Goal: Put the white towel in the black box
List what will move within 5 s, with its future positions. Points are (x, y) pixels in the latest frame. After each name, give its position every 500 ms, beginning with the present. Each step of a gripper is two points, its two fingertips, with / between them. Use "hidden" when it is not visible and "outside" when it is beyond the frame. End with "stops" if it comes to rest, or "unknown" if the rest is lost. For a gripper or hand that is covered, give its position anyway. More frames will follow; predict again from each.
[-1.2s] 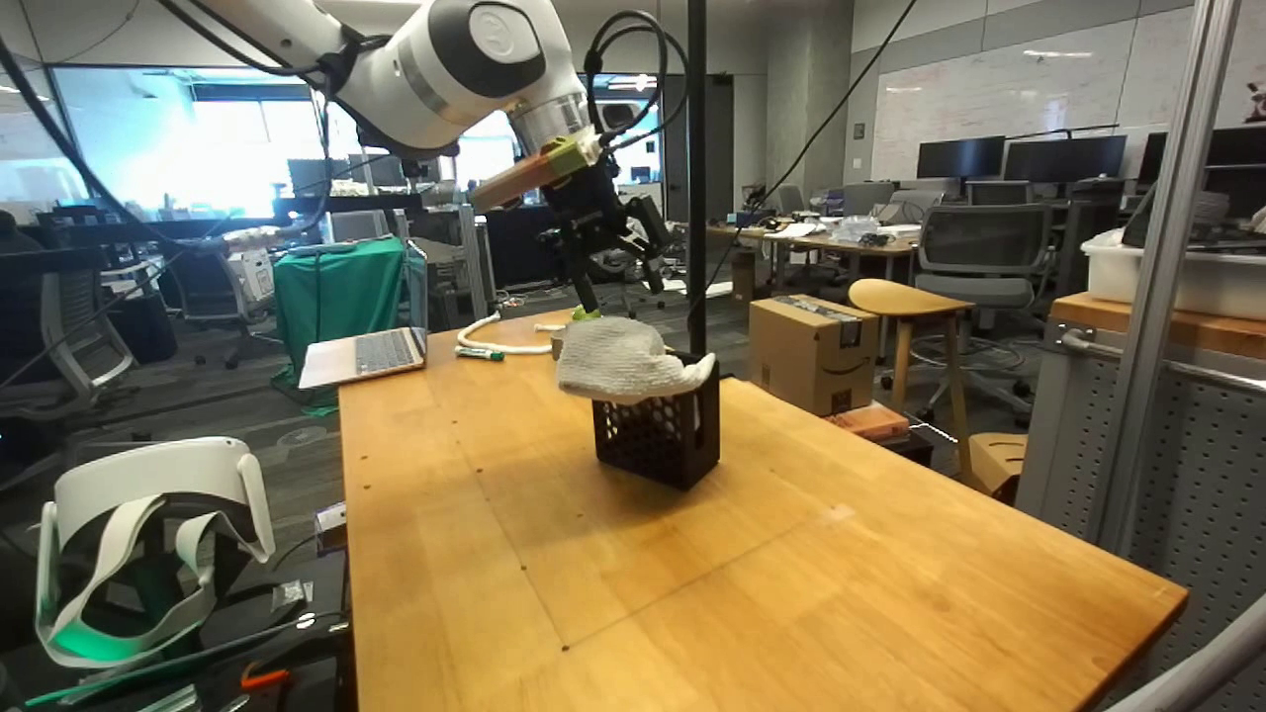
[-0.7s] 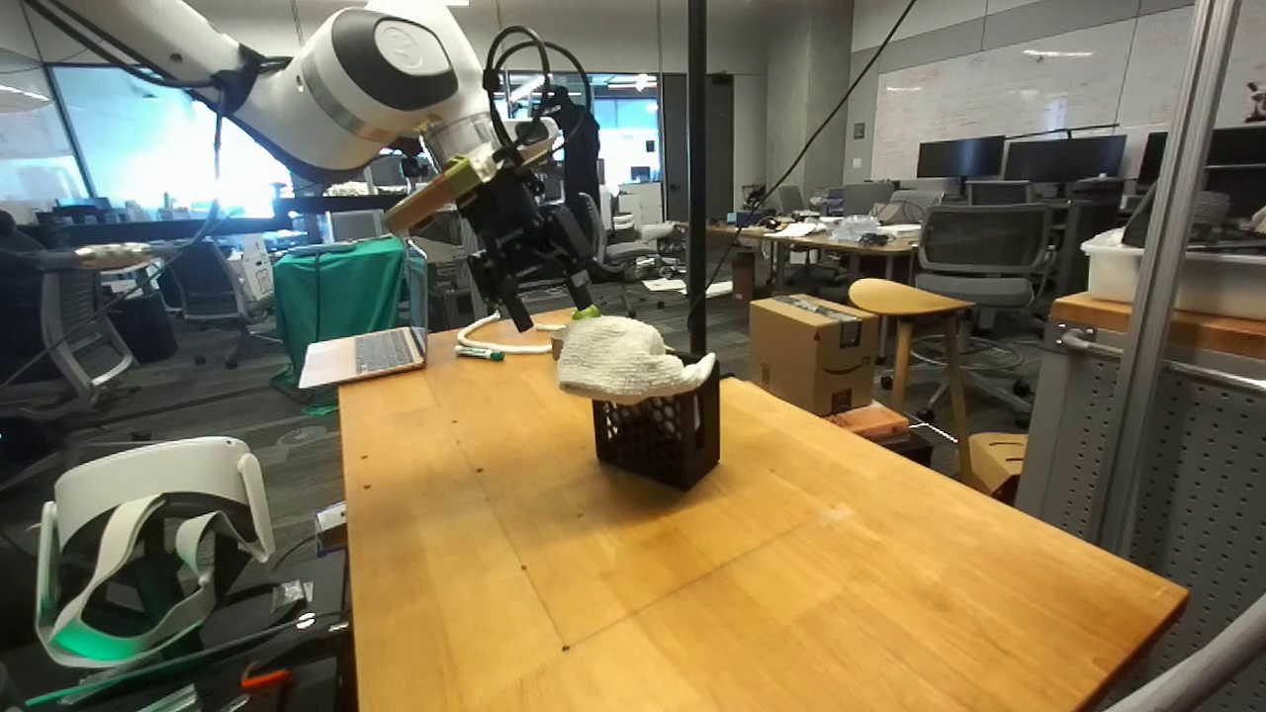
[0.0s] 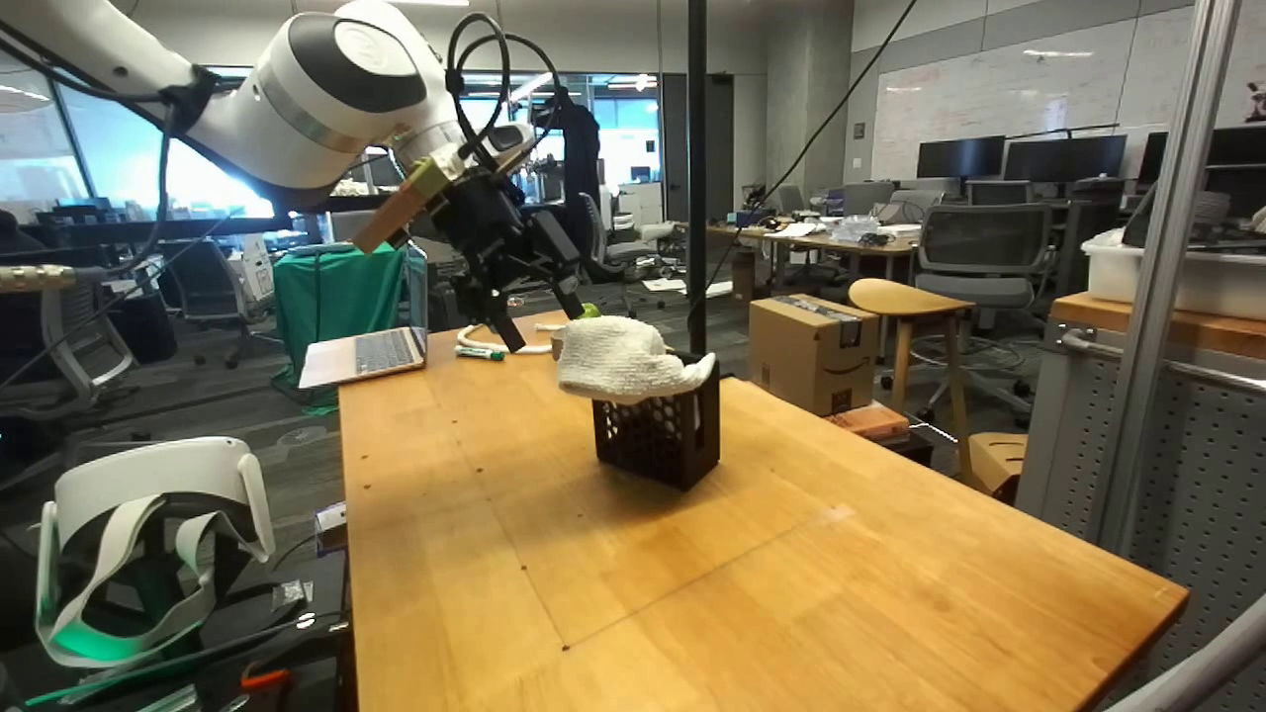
white towel: (629, 362) (632, 361) (634, 360) (639, 354) (645, 351) (659, 356) (675, 360) (680, 365) (675, 379) (670, 392) (665, 397)
black perforated box: (657, 421) (657, 421) (657, 421) (657, 421) (657, 421) (665, 420) (677, 417) (682, 417) (678, 417) (674, 418) (667, 421)
gripper: (578, 317)/(523, 348) (603, 333)/(559, 362) (598, 354)/(588, 360) (606, 330)/(602, 333) (617, 333)/(613, 336) (643, 344)/(638, 346) (663, 351)/(659, 353) (665, 359)/(661, 360) (658, 385)/(653, 385) (649, 394)/(644, 394) (644, 398)/(639, 397)

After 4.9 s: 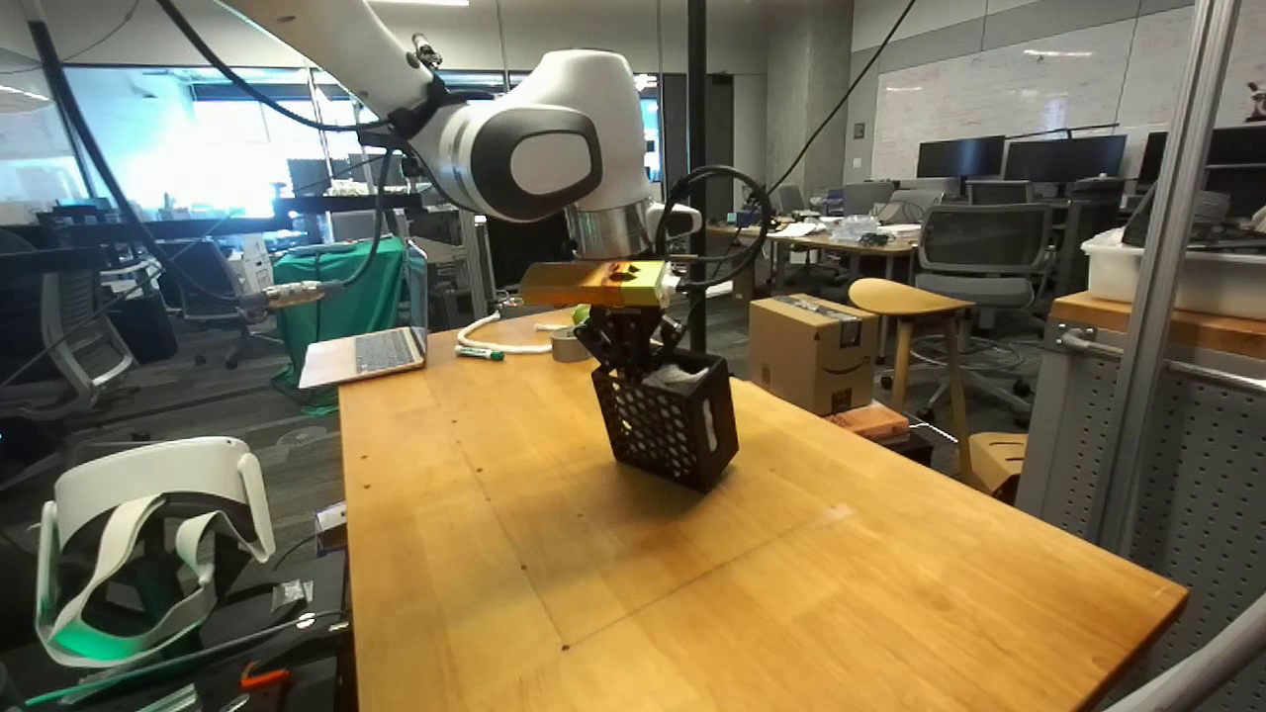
white towel: (665, 398) (670, 392) (676, 388) (682, 384) (680, 378) (680, 378) (680, 379) (683, 388) (690, 411) (698, 435) (702, 442)
black perforated box: (667, 421) (672, 419) (678, 413) (684, 406) (680, 400) (680, 400) (680, 400) (683, 403) (692, 415) (701, 427) (706, 431)
gripper: (643, 400)/(638, 400) (654, 386)/(649, 386) (662, 385)/(657, 385) (679, 383)/(652, 382) (695, 302)/(633, 317) (696, 303)/(656, 314) (689, 338)/(686, 339) (683, 364)/(679, 364) (686, 404)/(682, 404) (695, 440)/(691, 439) (698, 445)/(692, 442)

